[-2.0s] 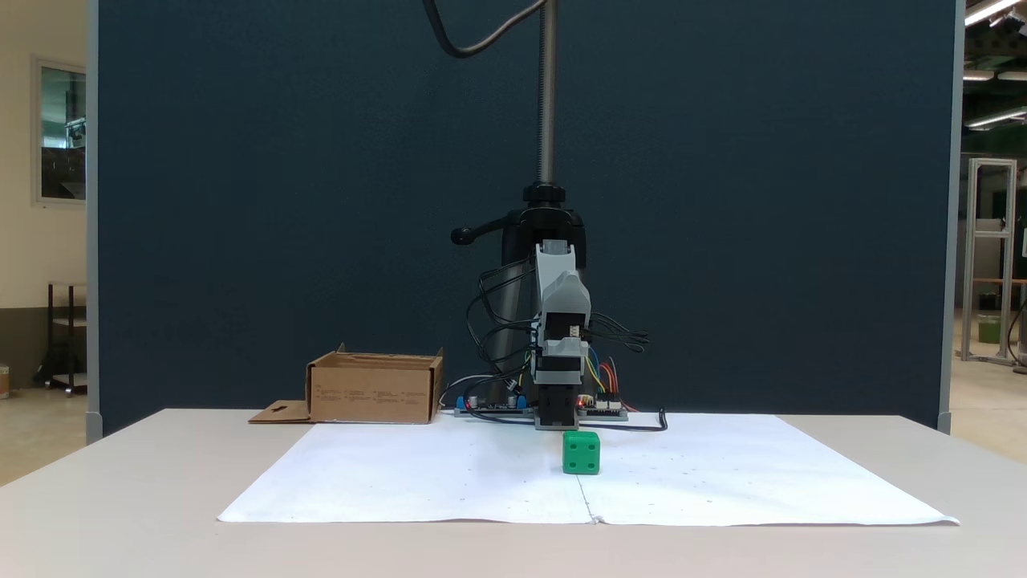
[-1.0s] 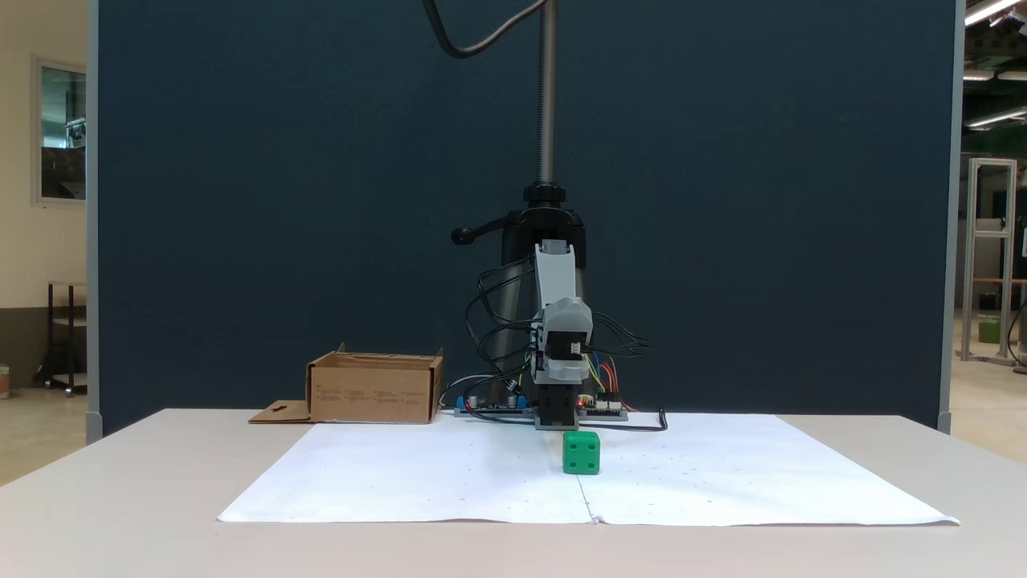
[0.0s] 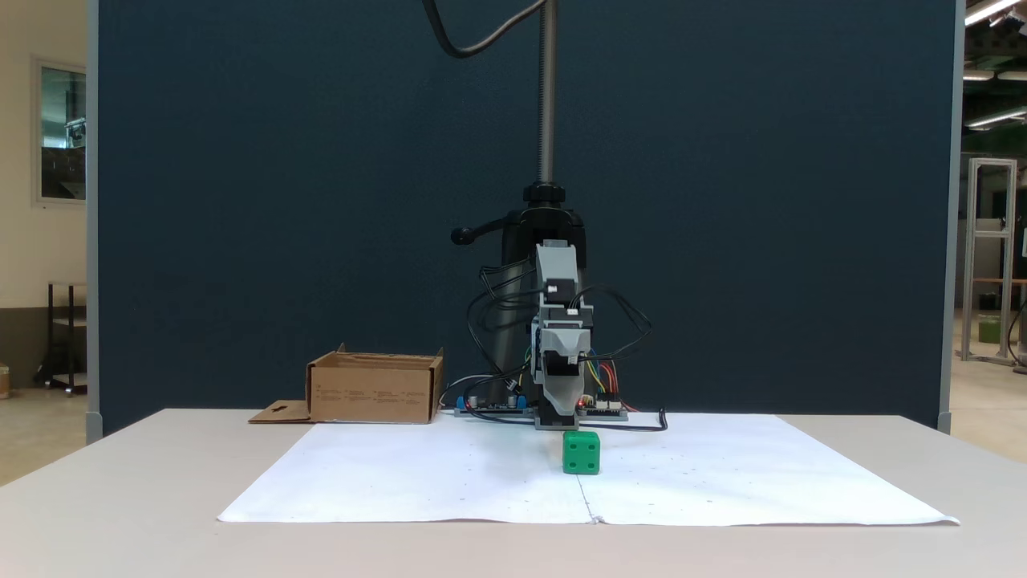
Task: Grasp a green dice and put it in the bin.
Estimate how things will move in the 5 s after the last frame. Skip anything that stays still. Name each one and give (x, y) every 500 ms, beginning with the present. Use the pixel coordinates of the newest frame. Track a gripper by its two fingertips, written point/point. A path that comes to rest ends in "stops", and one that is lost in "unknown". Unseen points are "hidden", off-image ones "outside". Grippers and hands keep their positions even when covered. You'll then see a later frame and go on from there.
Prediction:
gripper: (576, 285)/(577, 338) (580, 281)/(579, 328) (598, 318)/(585, 347) (633, 350)/(607, 371) (635, 400)/(607, 409) (627, 414)/(601, 423) (632, 433)/(605, 442) (624, 453)/(600, 456) (620, 472)/(598, 471) (619, 479)/(598, 476) (606, 482)/(595, 481)

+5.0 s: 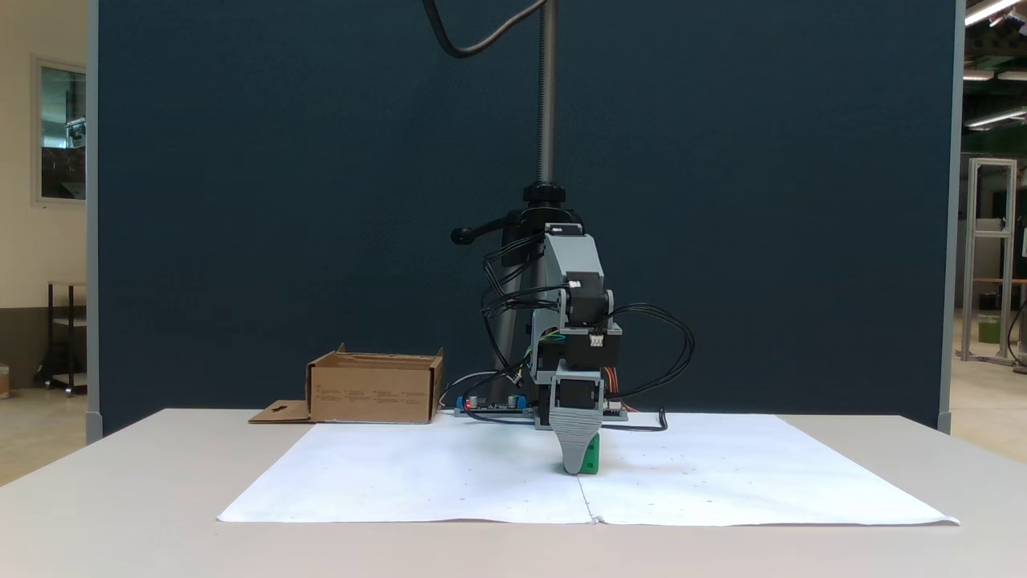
green dice: (581, 453) (560, 440) (425, 332) (366, 307) (370, 340) (367, 366) hidden hidden hidden hidden hidden
gripper: (606, 482)/(595, 481) (572, 453)/(566, 460) (383, 273)/(390, 299) (309, 248)/(321, 270) (309, 316)/(320, 332) (318, 330)/(327, 344) (314, 313)/(328, 336) (300, 239)/(323, 277) (427, 226)/(444, 279) (536, 317)/(542, 365) (573, 349)/(576, 396)

